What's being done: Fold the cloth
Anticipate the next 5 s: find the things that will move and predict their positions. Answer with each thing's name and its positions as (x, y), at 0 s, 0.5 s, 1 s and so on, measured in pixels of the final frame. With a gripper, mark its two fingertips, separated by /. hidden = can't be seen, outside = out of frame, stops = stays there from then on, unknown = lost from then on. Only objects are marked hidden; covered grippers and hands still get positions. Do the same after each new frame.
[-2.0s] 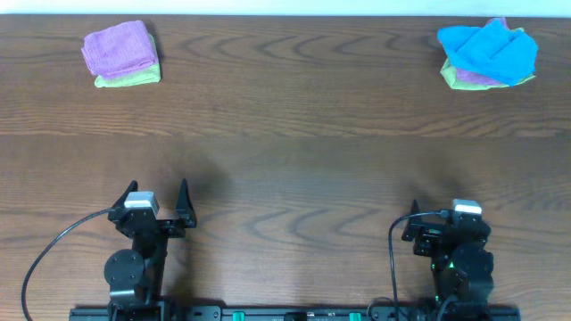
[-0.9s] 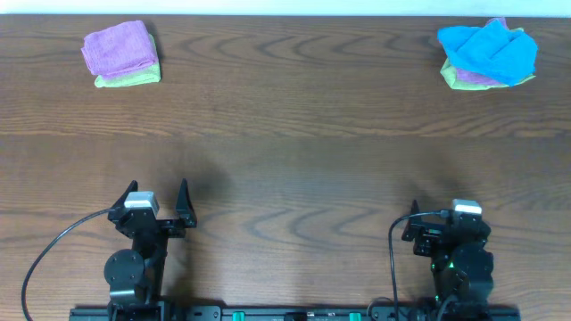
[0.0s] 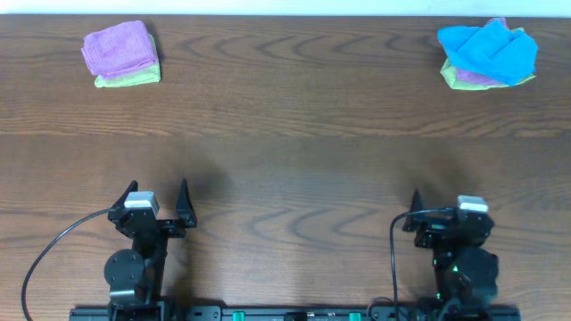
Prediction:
robot's right gripper: (417, 192)/(466, 198) (459, 132)/(510, 148) (509, 53)/(549, 77) (534, 29)/(559, 53) (513, 49)/(524, 71) (513, 48)/(519, 66) (522, 32)/(527, 44) (523, 32)/(526, 41) (531, 60)/(535, 74) (527, 61)/(533, 75) (526, 59)/(531, 68)

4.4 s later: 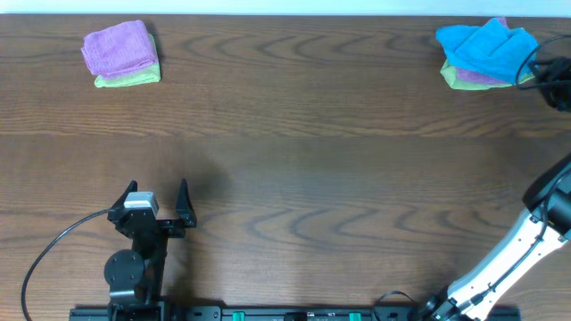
blue cloth: (489, 50) (489, 50) (488, 49) (488, 49) (488, 48) (500, 49) (342, 118) (328, 123) stops
robot's right gripper: (531, 62)/(537, 77) (527, 60)/(532, 68) (518, 56)/(524, 65) (518, 63)/(518, 63) (521, 49)/(521, 49) (491, 6)/(491, 6) (371, 59)/(403, 61) (372, 96)/(415, 91) (362, 140)/(399, 139) (391, 139)/(423, 137) (370, 141)/(387, 142)

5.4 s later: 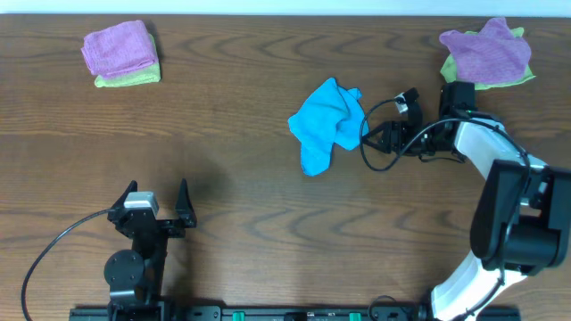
blue cloth: (328, 123) (328, 123) (328, 122) (325, 121) (315, 114) (305, 107) (312, 123) (294, 166) (265, 185) (278, 177) (301, 165)
robot's right gripper: (364, 139)/(378, 142) (359, 136)/(373, 143) (358, 132)/(363, 136) (363, 113)/(363, 113) (358, 57)/(358, 57) (317, 74)/(317, 74) (324, 92)/(324, 92) (290, 137)/(290, 137) (255, 161)/(255, 161) (276, 126)/(276, 126) (345, 109)/(361, 105)

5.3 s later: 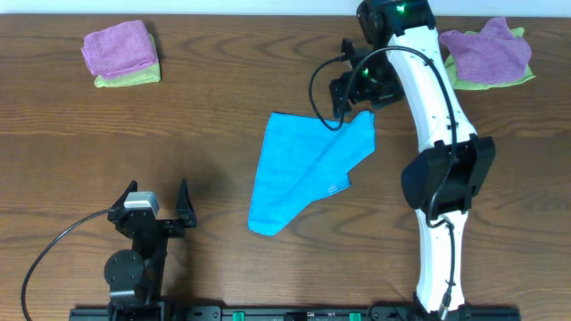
robot's right gripper: (338, 116)/(373, 109) (348, 93)/(378, 86) (391, 88)/(437, 71) (401, 160)/(433, 148) (362, 186)/(362, 186) (341, 187)/(341, 187) (343, 184)/(343, 184) (343, 185)/(343, 185) (339, 183)/(339, 183) (347, 192)/(347, 192) (353, 204)/(353, 204)

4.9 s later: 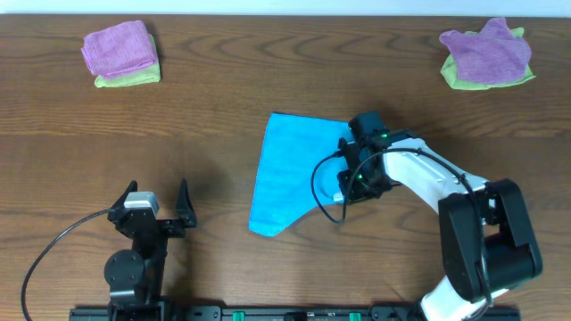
blue cloth: (308, 167) (314, 170) (314, 170) (314, 170) (314, 170) (314, 170) (314, 170) (314, 170) (315, 171) stops
robot's right gripper: (351, 200)/(351, 200) (368, 217)/(368, 217) (363, 195)/(363, 195) (354, 186)/(354, 186) (353, 194)/(353, 194) (352, 194)/(352, 194) (350, 192)/(350, 192) (357, 209)/(357, 209) (360, 213)/(360, 213) (368, 220)/(368, 220) (373, 204)/(373, 204)

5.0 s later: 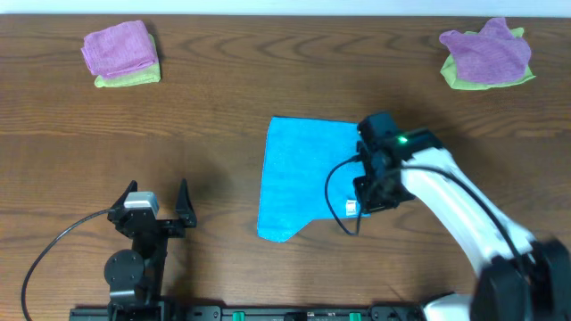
robot's left gripper: (138, 181)/(184, 180) (160, 173)/(204, 182) (190, 175)/(230, 209) (180, 173)/(224, 206) (179, 132)/(220, 154) (240, 78)/(275, 89) (256, 96)/(290, 107) (280, 128)/(291, 131) (286, 113)/(287, 113) (284, 118)/(284, 119) (282, 121)/(283, 121)
robot's right gripper: (373, 204)/(373, 204) (355, 186)/(397, 175) (342, 191)/(384, 175) (350, 186)/(394, 170) (389, 150)/(441, 144) (429, 155)/(479, 161) (434, 147)/(478, 156) (436, 145)/(479, 155) stops

